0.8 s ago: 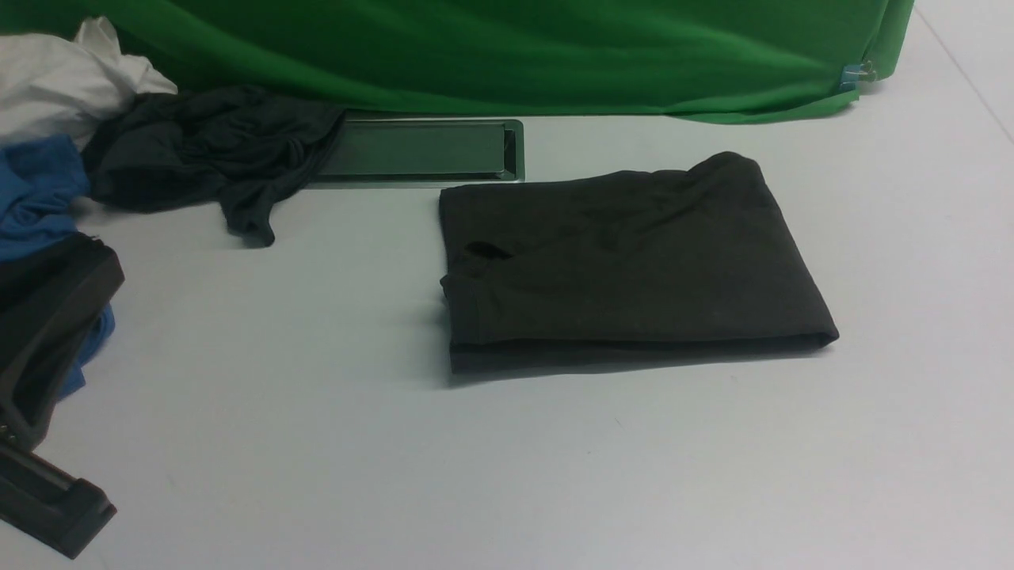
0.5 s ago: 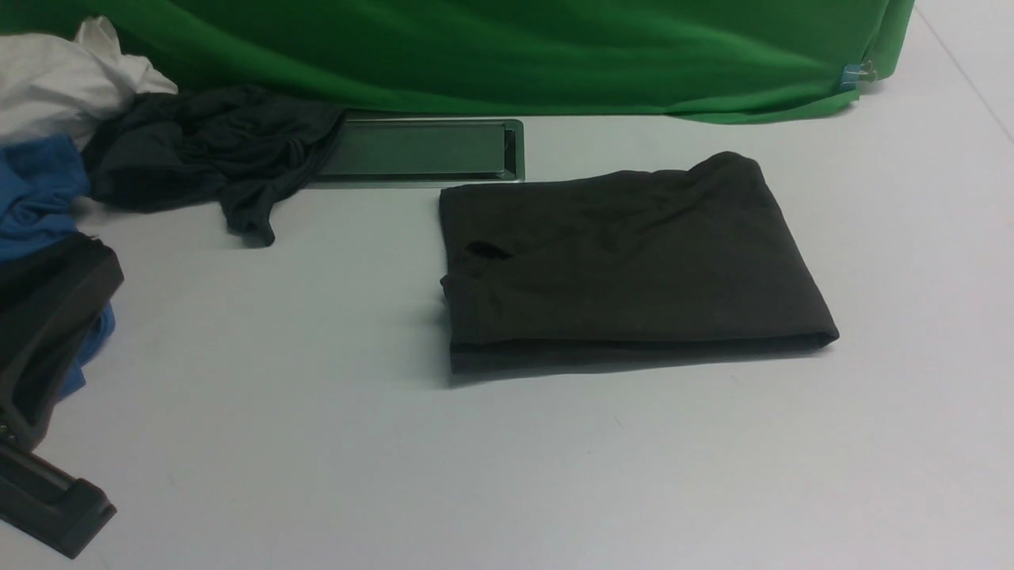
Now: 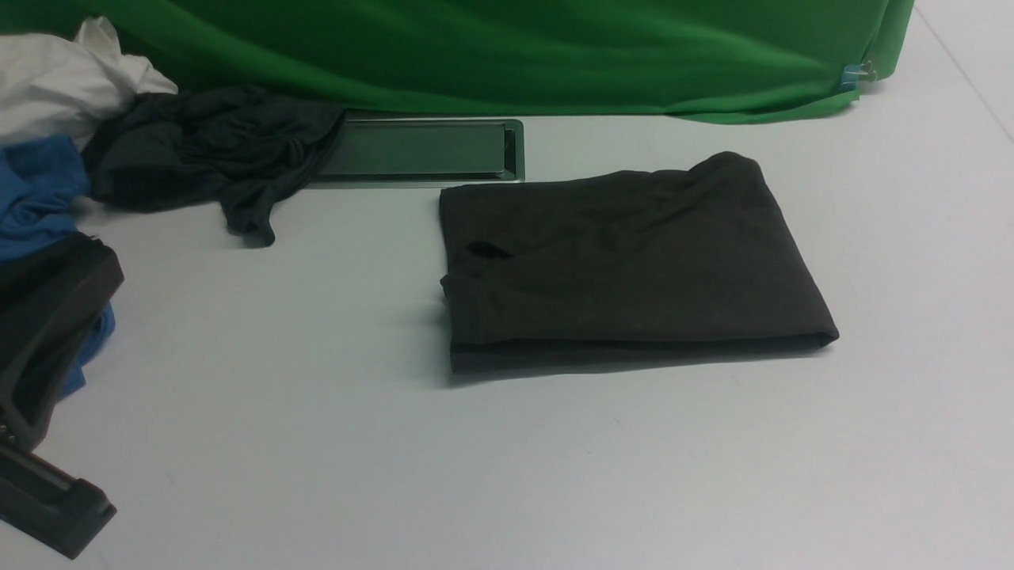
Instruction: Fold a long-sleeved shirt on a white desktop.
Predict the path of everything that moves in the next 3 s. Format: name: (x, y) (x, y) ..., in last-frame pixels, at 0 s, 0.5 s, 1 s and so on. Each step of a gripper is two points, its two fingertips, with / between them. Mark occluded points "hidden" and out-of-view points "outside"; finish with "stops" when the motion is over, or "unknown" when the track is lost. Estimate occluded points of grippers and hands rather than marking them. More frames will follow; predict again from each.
robot's left gripper: (96, 258)/(100, 260) (107, 262)/(111, 265) (1, 434)/(5, 435) (45, 483)/(49, 483) stops

